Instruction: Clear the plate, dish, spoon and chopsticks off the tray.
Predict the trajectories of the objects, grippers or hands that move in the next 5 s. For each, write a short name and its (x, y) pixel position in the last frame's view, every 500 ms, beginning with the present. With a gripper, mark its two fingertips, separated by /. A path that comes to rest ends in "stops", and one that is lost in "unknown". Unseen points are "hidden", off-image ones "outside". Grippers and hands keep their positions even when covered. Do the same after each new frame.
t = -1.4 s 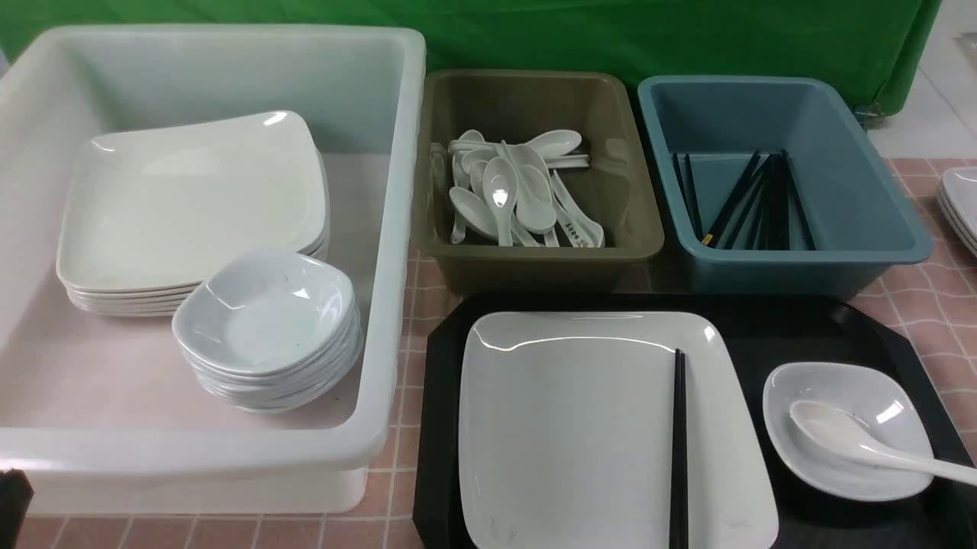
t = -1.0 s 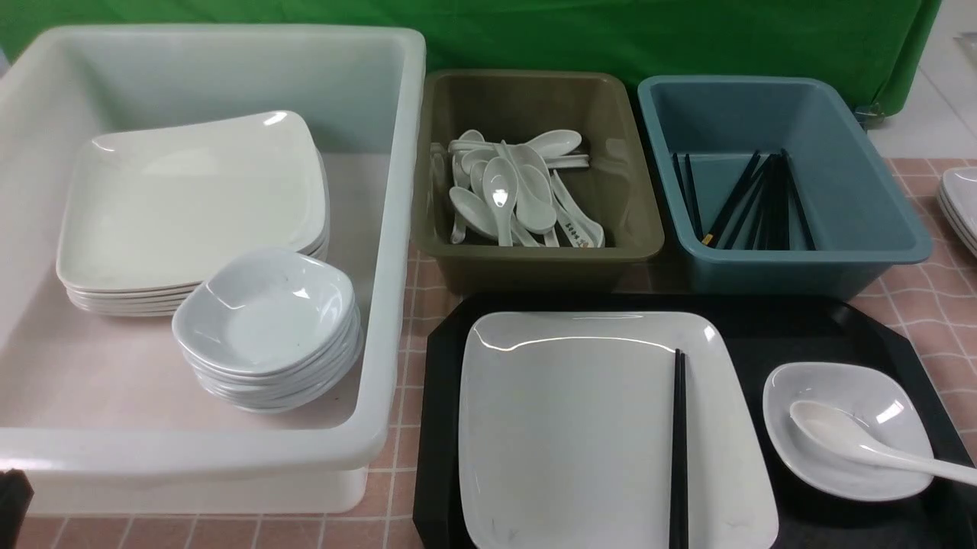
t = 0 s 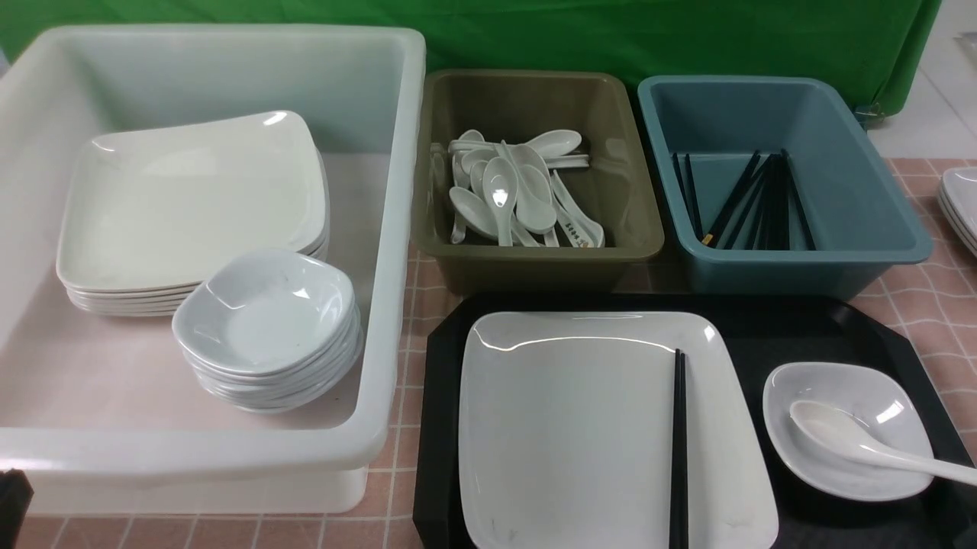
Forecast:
white soup spoon: (873, 442) (873, 442) (873, 442) (873, 442) (876, 445) (882, 420) (805, 240) (587, 111) (560, 202) (564, 208) (568, 214)
robot's right gripper: outside outside outside (840, 422)/(892, 410) (852, 471)/(903, 445) (850, 459)/(885, 442) (737, 186)/(774, 184) (555, 107)/(593, 106) (610, 20)/(630, 20) (693, 138)/(697, 137) (705, 494)/(751, 489)

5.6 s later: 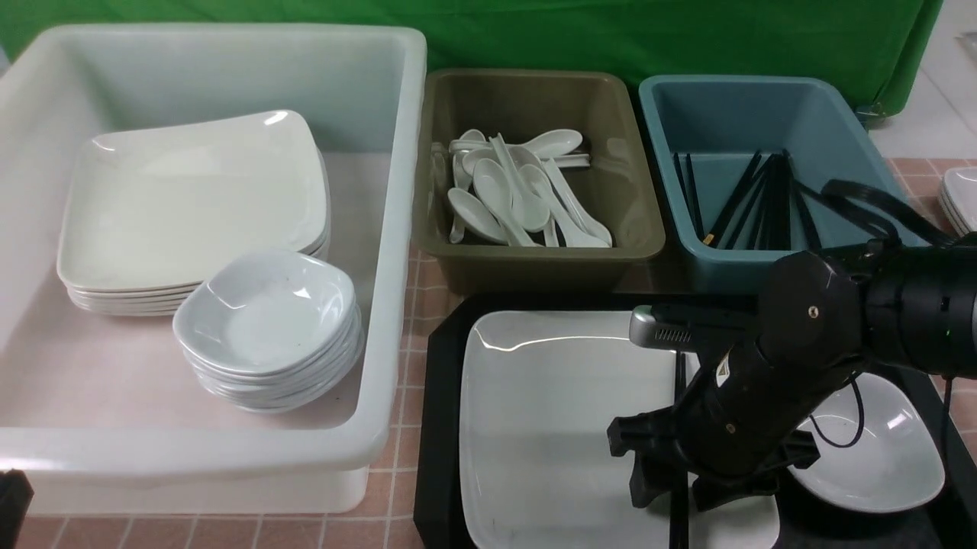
pair of black chopsticks: (681, 457) (669, 464) (710, 389) (719, 321) (728, 254) (736, 200) stops
small white dish: (855, 441) (855, 441) (855, 441) (855, 441) (855, 441) (855, 441) (855, 441) (855, 441) (855, 441) (858, 427) (876, 418)
robot's right gripper: (636, 493)/(698, 495) (661, 500)/(681, 500) (691, 397)/(712, 394) (802, 7)/(822, 10) (750, 127)/(786, 130) (846, 144)/(851, 144) (861, 497)/(898, 484) outside/(882, 494) (824, 535)/(865, 473) (846, 508)/(875, 469) (860, 464)/(869, 453)

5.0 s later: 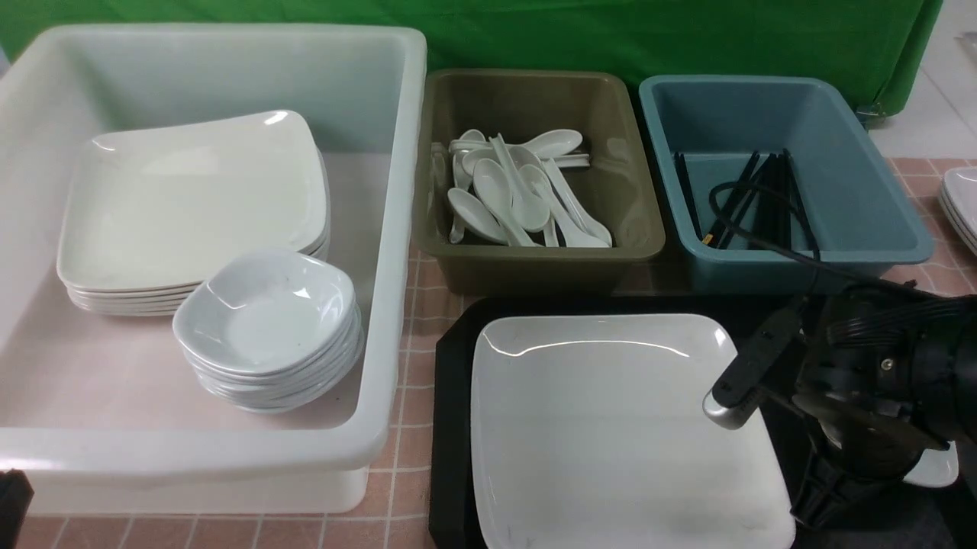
small white dish: (876, 418) (870, 262) (597, 283) (323, 304) (266, 307) stops
robot's left gripper: (8, 484)/(14, 484) (8, 484)/(14, 484) (8, 484)/(14, 484) (8, 484)/(14, 484) (8, 484)/(14, 484) (8, 484)/(14, 485) (8, 484)/(14, 485) outside outside (292, 413)/(297, 412) (426, 501)/(452, 500)
robot's right gripper: (860, 464)/(869, 453) (837, 322)/(847, 313) (294, 220)/(299, 205) (273, 318)/(274, 302) (307, 285)/(317, 218) (667, 35)/(671, 29) outside (826, 511)/(829, 511) (809, 464)/(834, 467) (797, 481)/(827, 488) (795, 486)/(833, 493)

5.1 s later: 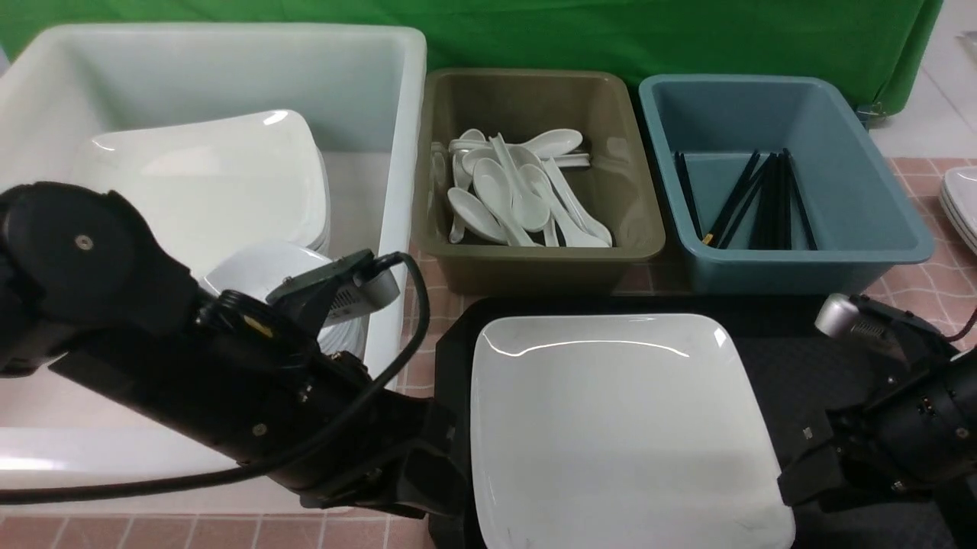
small white dish: (263, 307) (263, 307) (268, 306) (285, 306) (302, 310) (295, 309) (245, 302) stops
large square white plate: (624, 439) (636, 442) (674, 448) (713, 445) (713, 445) (713, 445) (713, 445) (713, 445) (717, 445) (727, 445) (748, 442)
large white plastic tub: (191, 262) (191, 262) (196, 263) (210, 267) (218, 274) (214, 273) (182, 259) stops
robot's left gripper: (427, 498)/(455, 497) (427, 480)/(456, 478) (450, 435)/(493, 425) (557, 426)/(610, 409) (530, 460)/(583, 467) (551, 450)/(552, 450) (389, 472)/(390, 473) (601, 505)/(623, 507) (566, 530)/(632, 535) (592, 518)/(649, 522) (621, 518)/(650, 522)
robot's right gripper: (789, 490)/(828, 497) (769, 504)/(784, 506) (852, 499)/(864, 503) (872, 502)/(884, 506) (873, 502)/(885, 507) (873, 502)/(885, 506) (873, 502)/(885, 507) (873, 502)/(886, 507) (873, 502)/(886, 507) (881, 504)/(894, 509) (884, 506)/(901, 507)

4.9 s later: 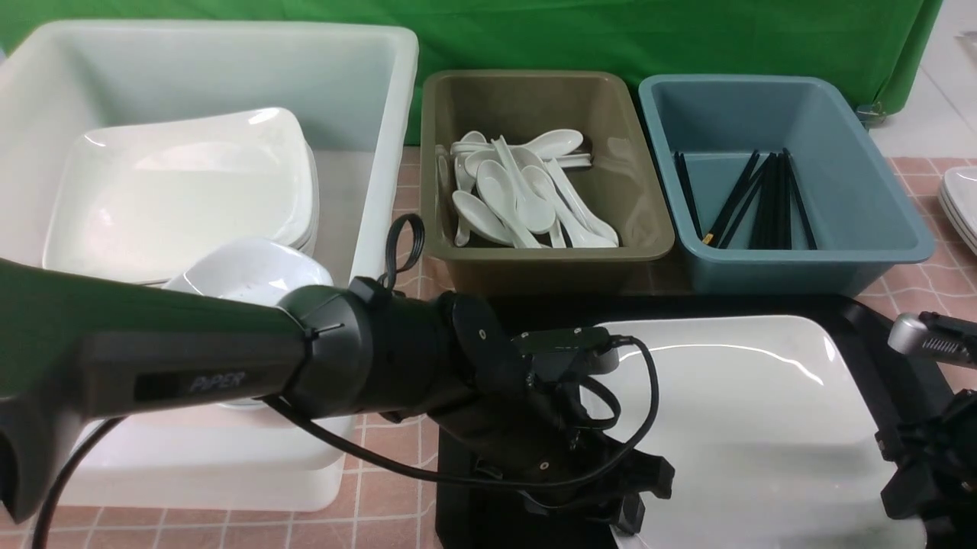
large square white plate: (747, 444) (761, 415) (780, 321) (748, 261) (705, 331) (537, 122) (207, 64) (149, 102) (163, 144) (175, 184) (177, 192)
robot's left gripper: (621, 518)/(650, 522) (636, 495)/(650, 497) (671, 422)/(677, 422) (626, 340)/(631, 339) (563, 285)/(567, 284) (375, 75)/(379, 73) outside (22, 131)/(24, 128) (65, 165)/(71, 159) (25, 176)/(77, 146) (70, 52)/(73, 50)
robot's right gripper: (886, 505)/(902, 508) (898, 506)/(915, 506) (899, 416)/(953, 415) (888, 384)/(955, 387) (882, 376)/(949, 380) (884, 369)/(947, 371) (911, 370)/(922, 370) (915, 370)/(918, 370) (915, 370)/(918, 370) (914, 371)/(919, 371) (965, 344)/(968, 344)

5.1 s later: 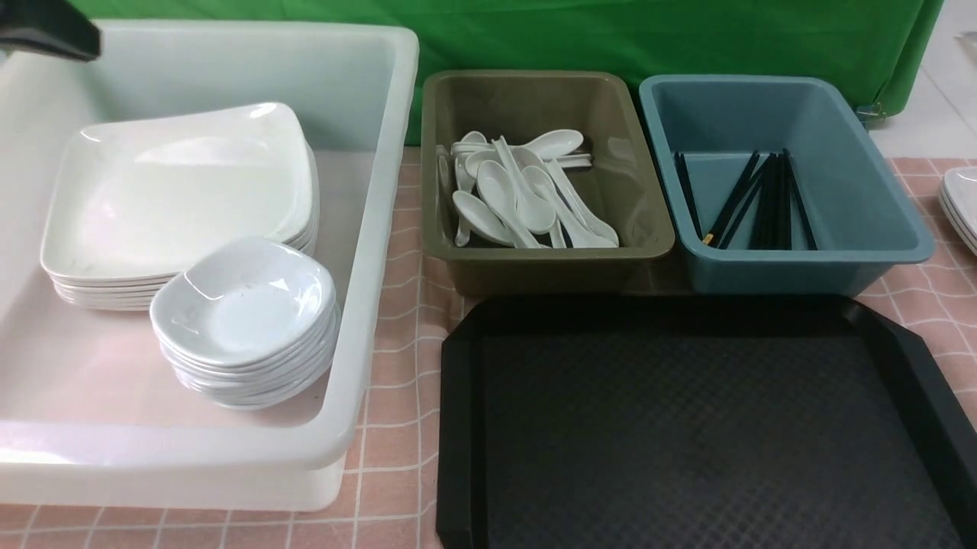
robot's left gripper: (95, 47)/(96, 46) (170, 50)/(171, 50) (170, 49)/(172, 49) (170, 49)/(172, 49) (120, 98)/(122, 98) (91, 184)/(93, 184) (226, 252)/(227, 253) (229, 304)/(231, 305) (188, 368)/(190, 369) (89, 398)/(92, 399) (20, 473)/(22, 473)

